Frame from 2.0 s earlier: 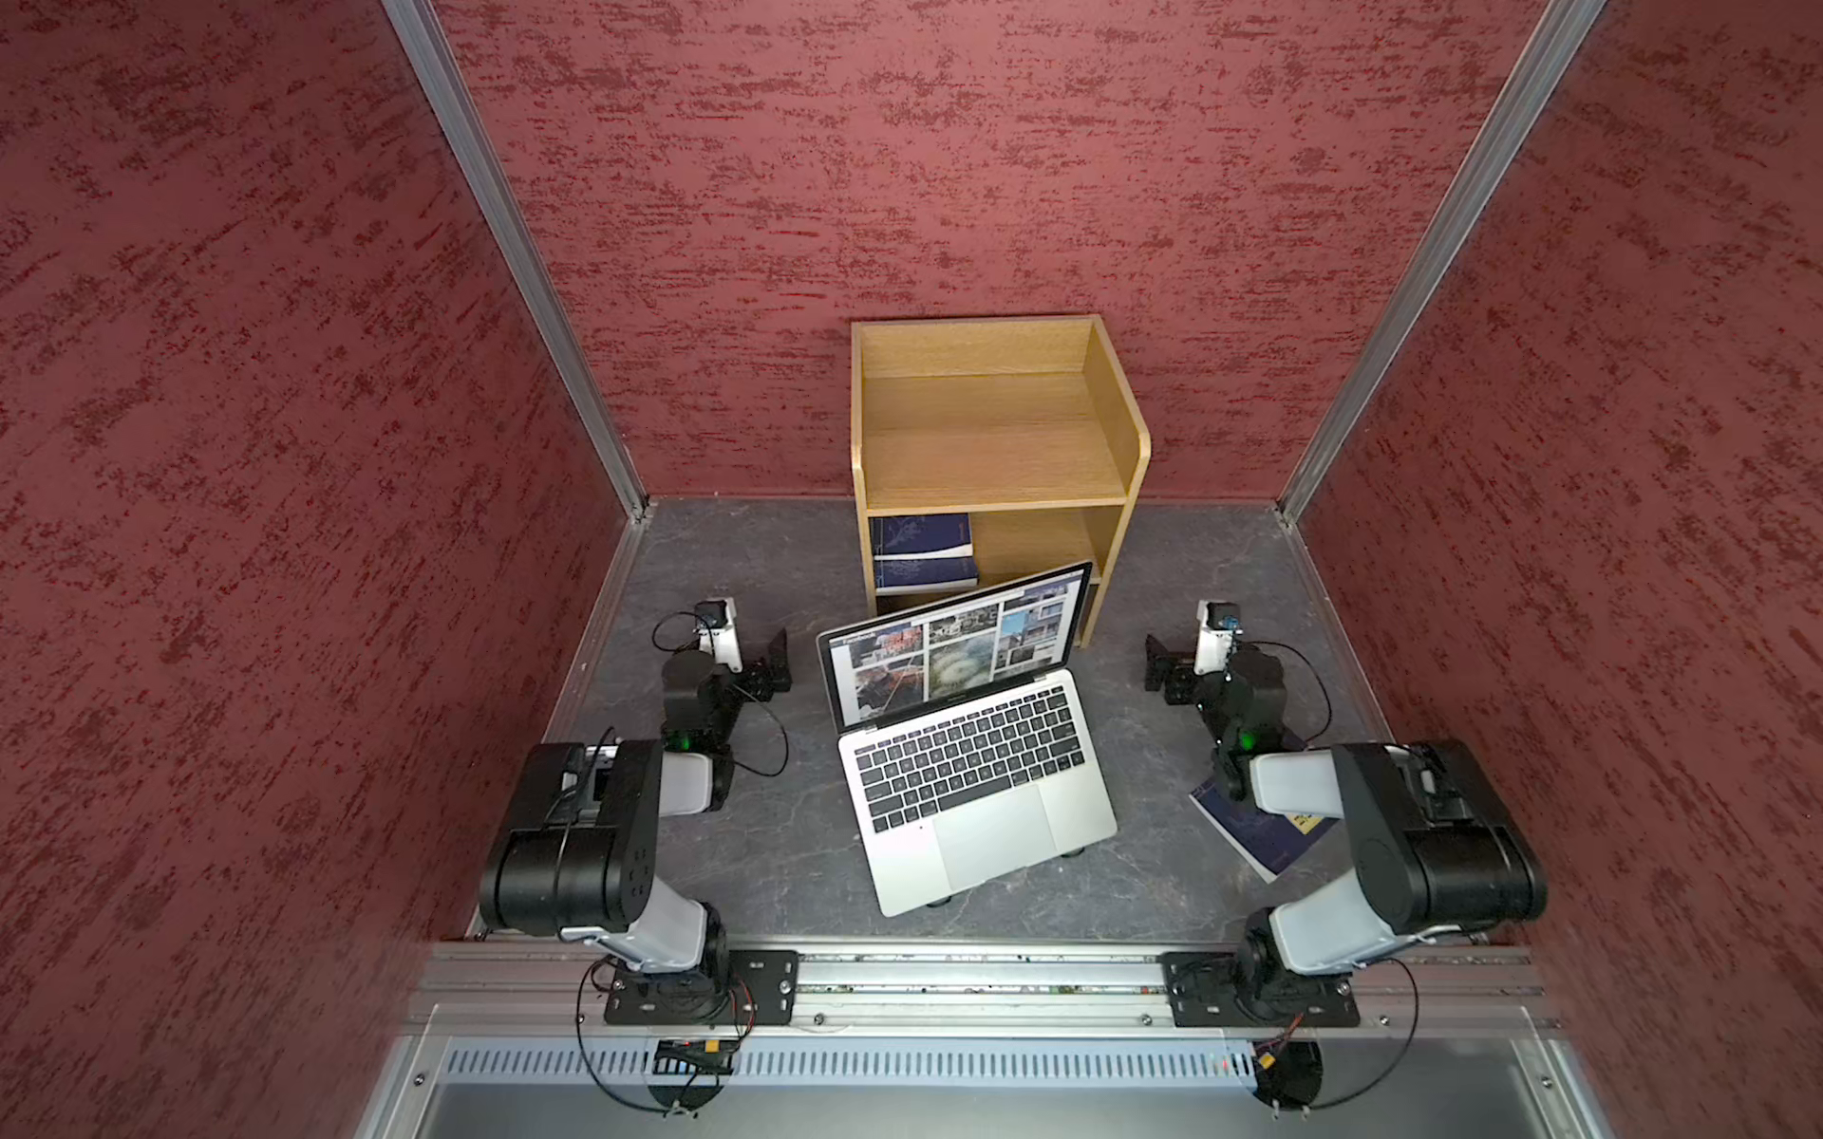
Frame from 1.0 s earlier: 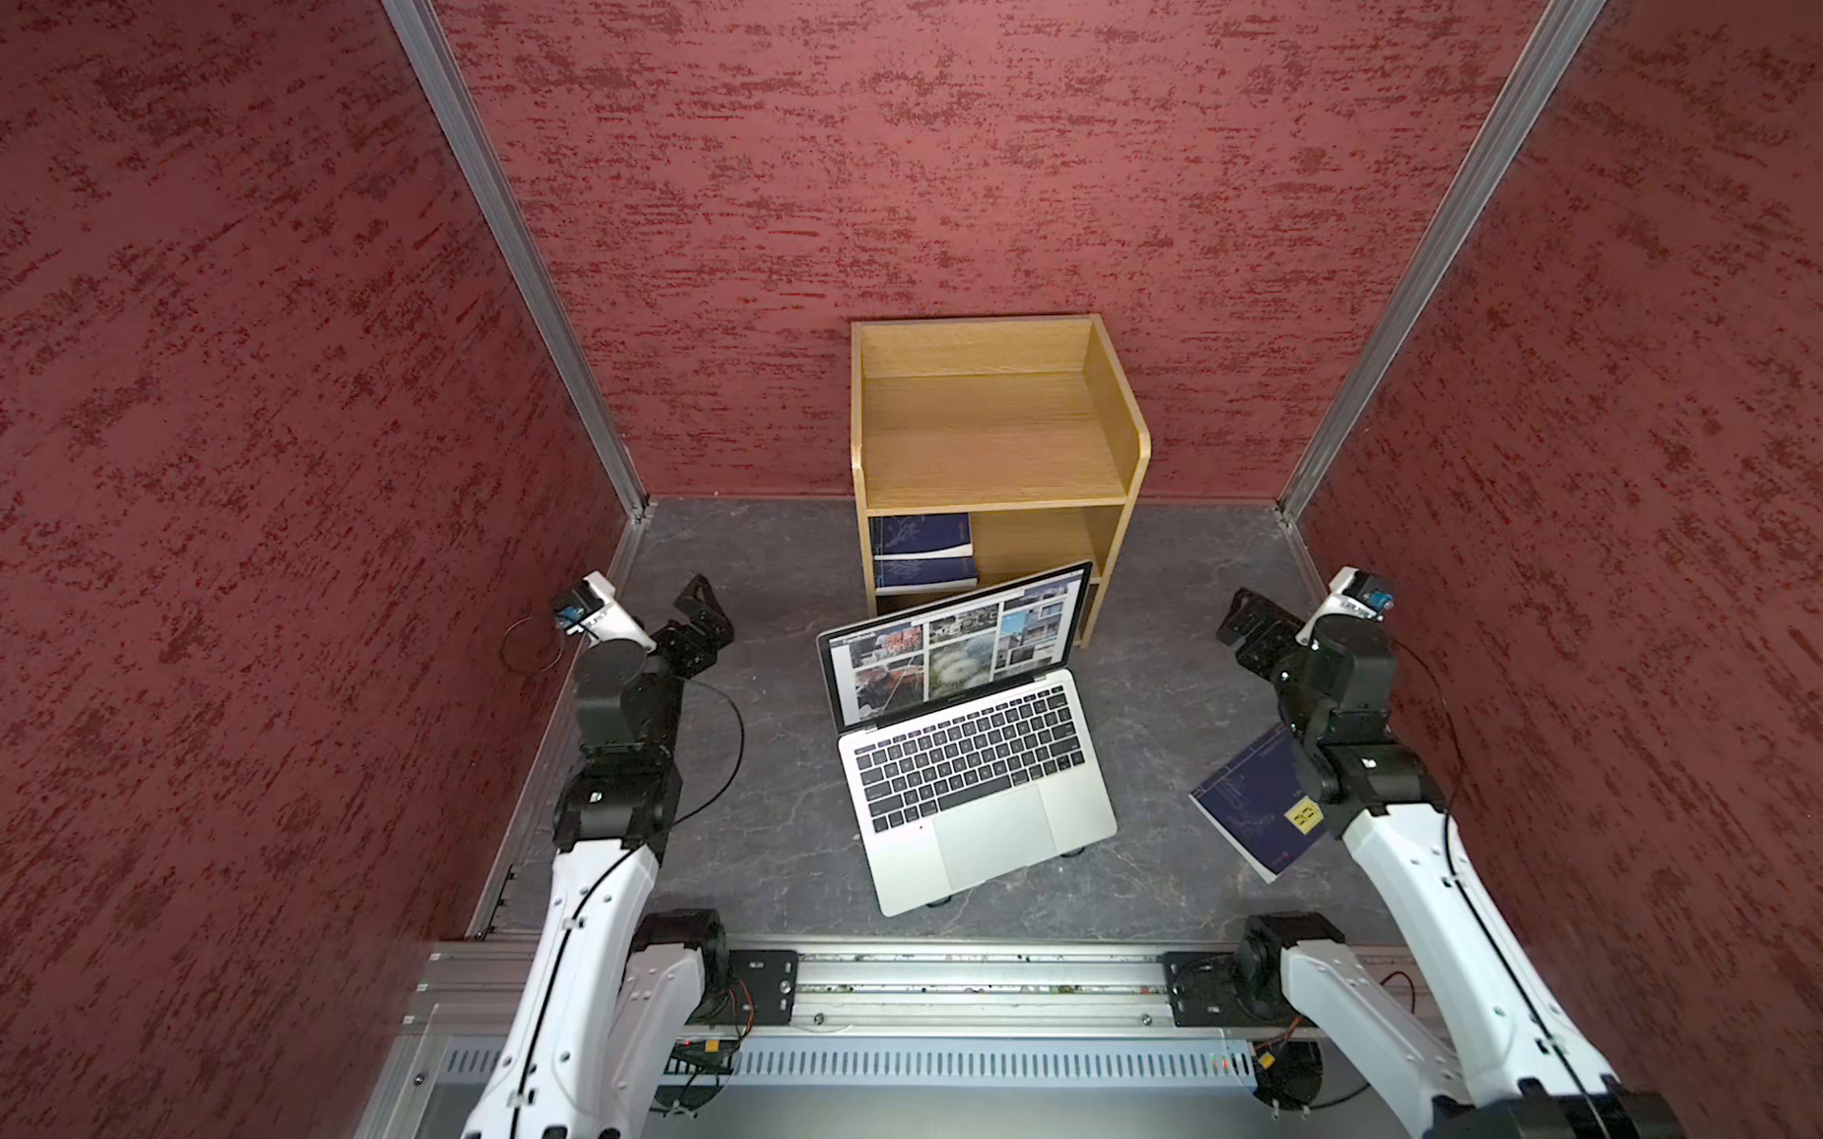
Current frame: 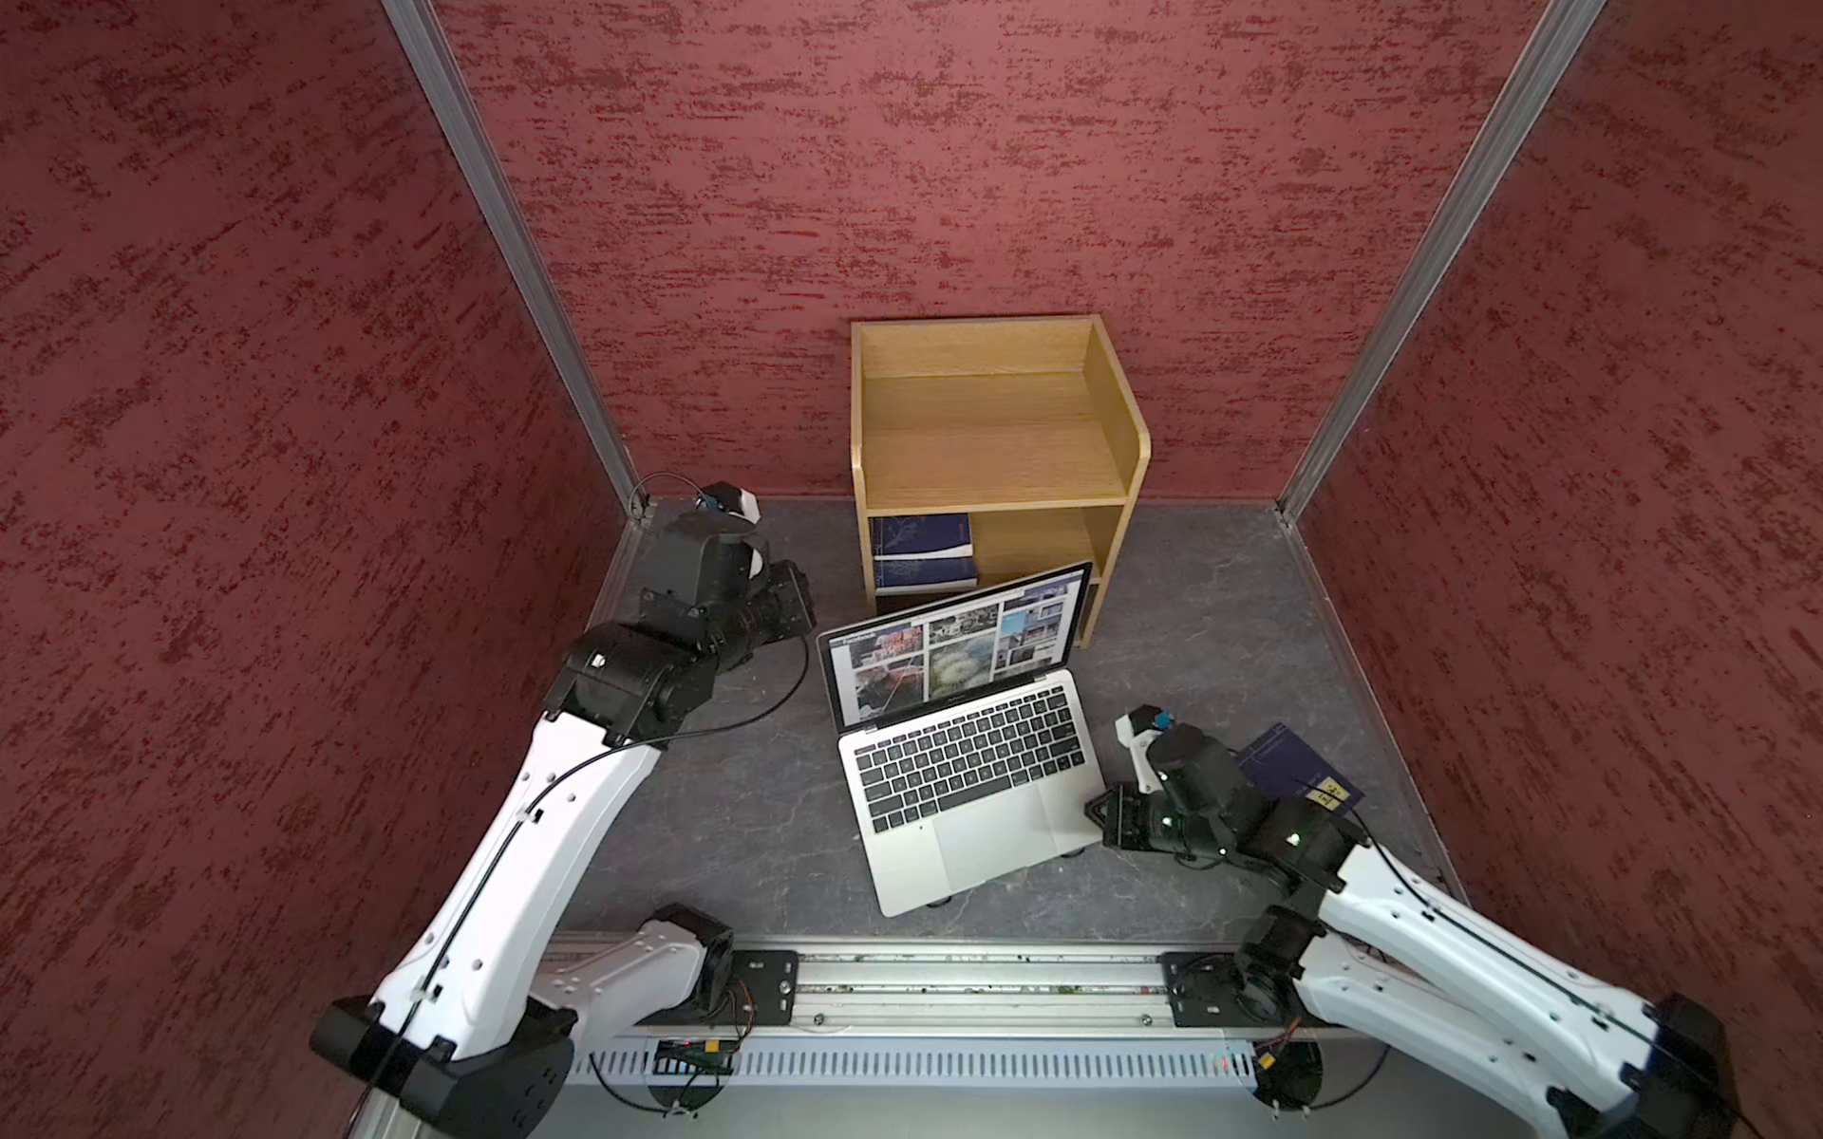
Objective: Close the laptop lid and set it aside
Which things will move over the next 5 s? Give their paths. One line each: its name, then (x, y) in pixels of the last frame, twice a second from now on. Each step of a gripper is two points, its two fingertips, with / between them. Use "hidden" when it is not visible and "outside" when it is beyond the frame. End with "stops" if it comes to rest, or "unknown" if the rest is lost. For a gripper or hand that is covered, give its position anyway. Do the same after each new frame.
silver laptop: (966, 743) (966, 743) (971, 755) (981, 774) (987, 780) (991, 782) (988, 792) stops
robot's left gripper: (792, 584)/(805, 581) (862, 597)/(867, 596) (893, 631)/(900, 631) (925, 705)/(933, 707) (922, 737)/(930, 739) (927, 741)/(933, 742) (933, 768)/(938, 769) (910, 787)/(921, 790) (813, 808)/(879, 793) (835, 834)/(896, 823) (856, 825)/(905, 810)
robot's right gripper: (1087, 809)/(1088, 809) (1049, 788)/(1051, 788) (1051, 779)/(1052, 779) (1051, 780)/(1053, 780) (1072, 786)/(1073, 787) (1124, 811)/(1126, 811) (1178, 801)/(1187, 805) (1140, 772)/(1179, 780) (1086, 729)/(1131, 746) (1065, 729)/(1087, 742) (1058, 729)/(1073, 740)

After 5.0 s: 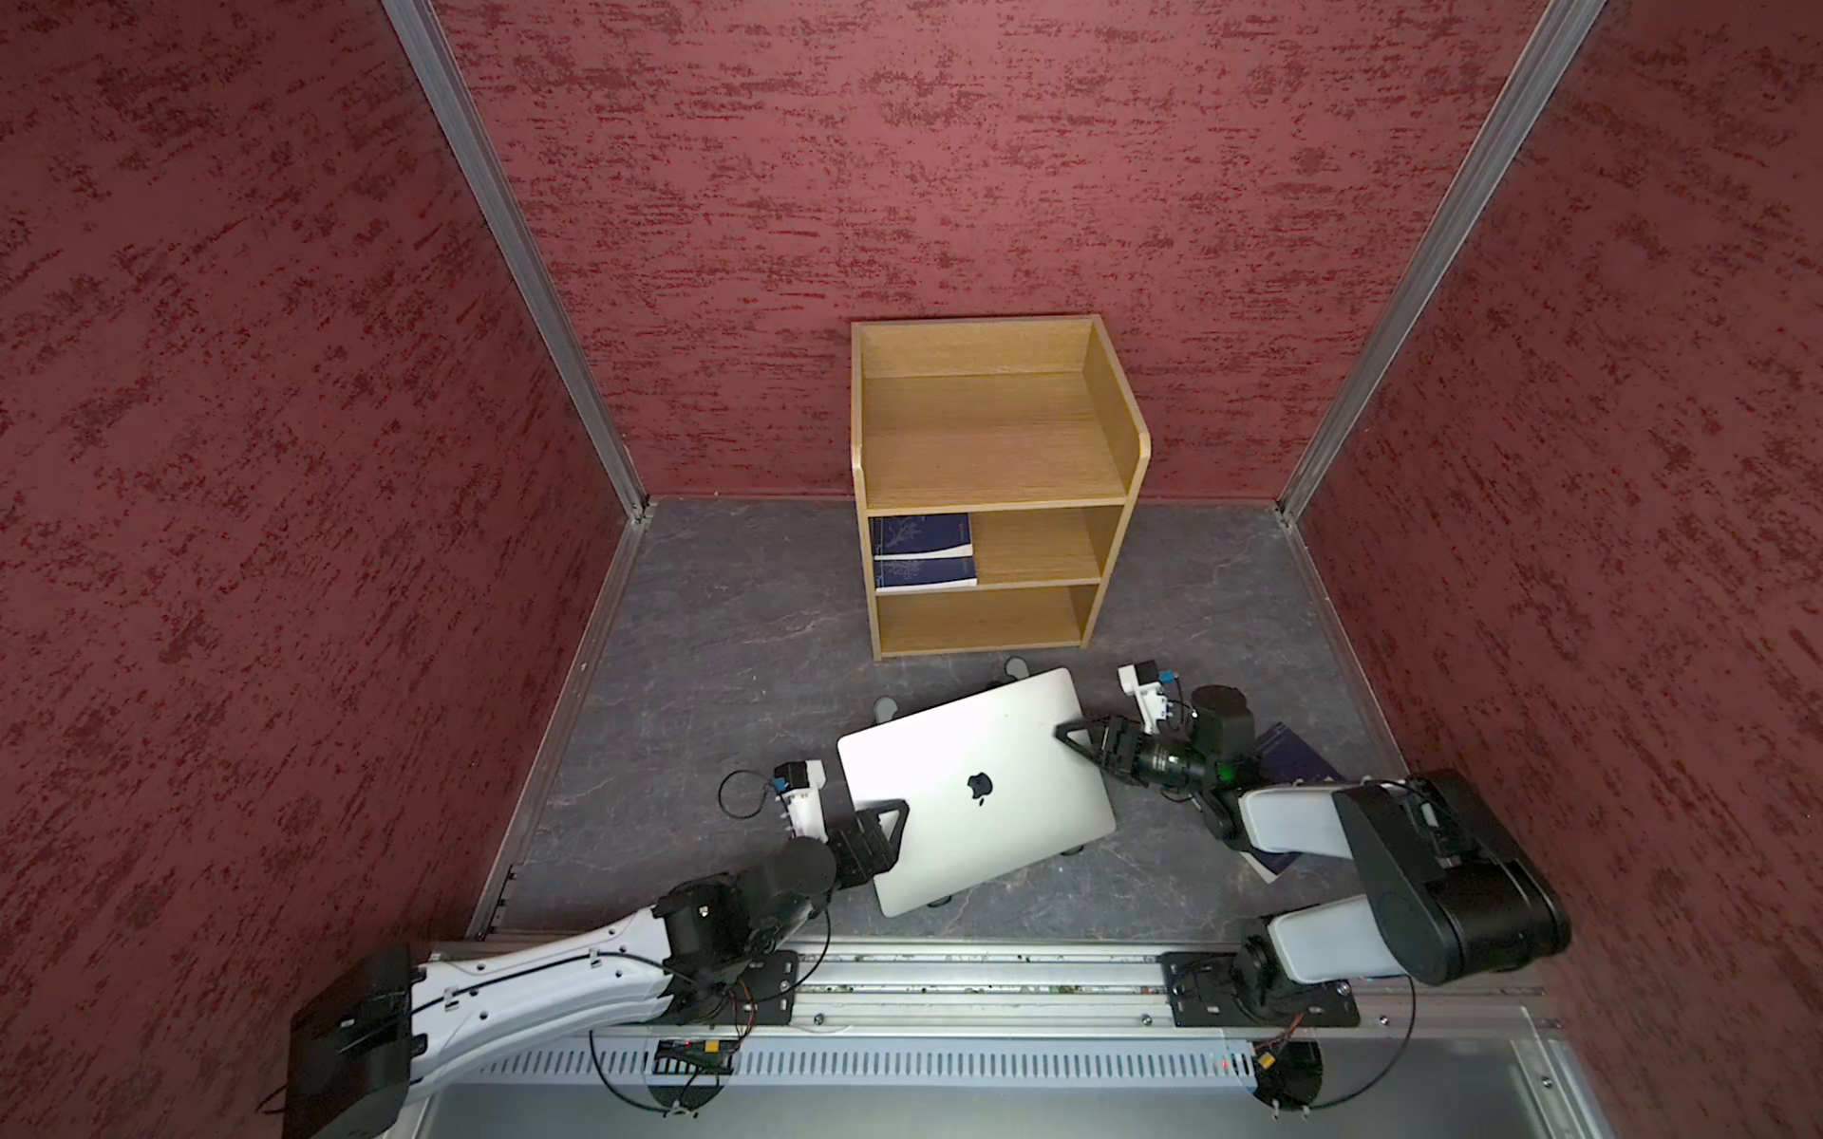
silver laptop: (977, 789) (977, 789) (977, 789) (983, 786) (994, 777) (1004, 766) (1007, 717) (990, 624) (971, 515) (962, 443) (963, 427)
robot's left gripper: (857, 824)/(905, 809) (882, 807)/(915, 797) (886, 795)/(906, 791) (897, 788)/(910, 785) (916, 769)/(923, 767) (930, 752)/(936, 750) (935, 705)/(942, 703) (918, 633)/(923, 630) (898, 548)/(903, 543) (913, 474)/(918, 467) (933, 461)/(939, 452)
robot's right gripper: (1057, 730)/(1072, 741) (1049, 739)/(1063, 749) (1049, 737)/(1060, 744) (1054, 733)/(1066, 740) (1061, 725)/(1074, 732) (1077, 725)/(1093, 732) (1116, 721)/(1138, 729) (1156, 714)/(1170, 727) (1130, 603)/(1140, 623) (1088, 516)/(1100, 545) (1095, 494)/(1107, 532)

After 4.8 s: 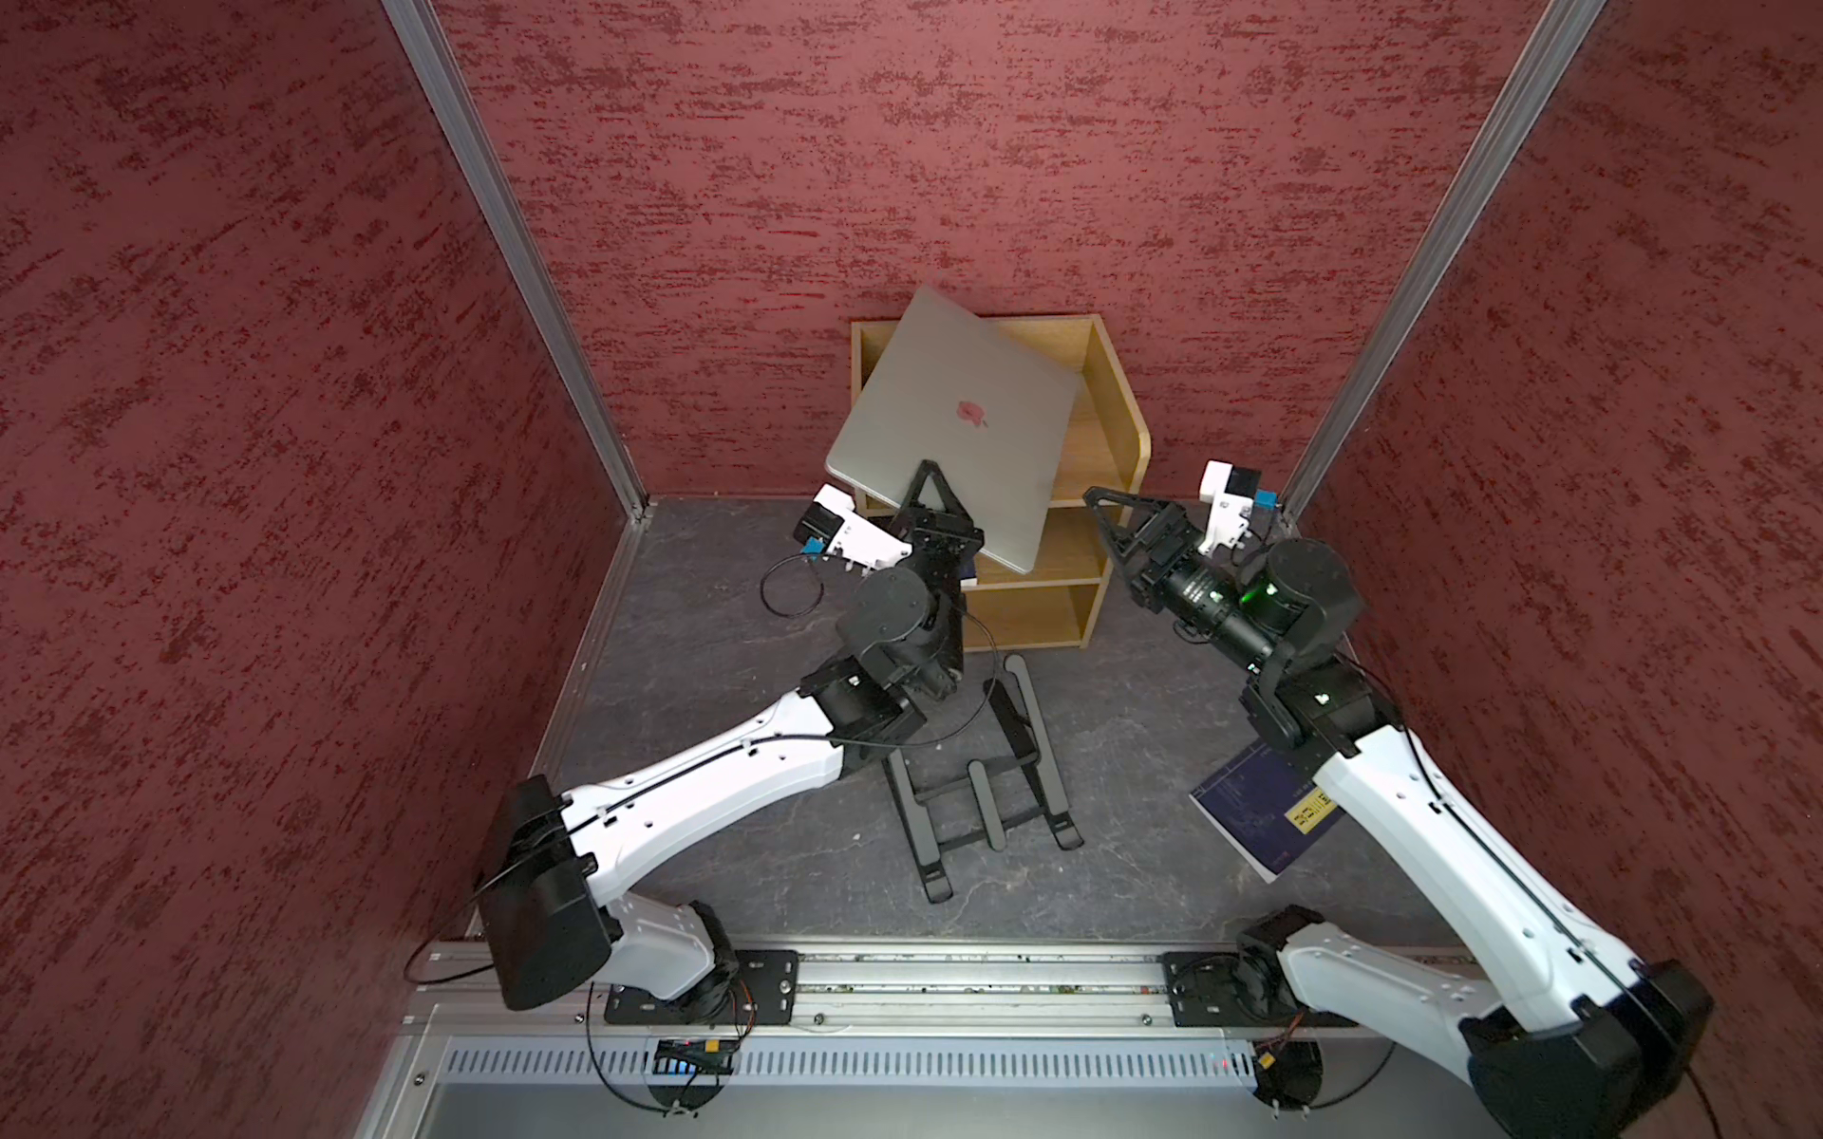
silver laptop: (957, 424) (972, 431) (992, 442) stops
robot's left gripper: (923, 470)/(929, 462) (950, 465)/(955, 455) (978, 489)/(983, 479) (977, 491)/(982, 474) (973, 496)/(977, 464) (961, 512)/(970, 450) (949, 543)/(963, 476) (876, 630)/(929, 583) (690, 662)/(767, 625) (625, 695)/(691, 651) (665, 664)/(731, 639)
robot's right gripper: (1091, 492)/(1102, 527) (1113, 506)/(1124, 546) (1141, 526)/(1154, 567) (1150, 536)/(1167, 577) (1144, 544)/(1163, 585) (1144, 549)/(1163, 590) (1154, 557)/(1176, 597) (1185, 586)/(1228, 616) (1202, 626)/(1280, 645) (1216, 629)/(1293, 648) (1213, 637)/(1281, 659)

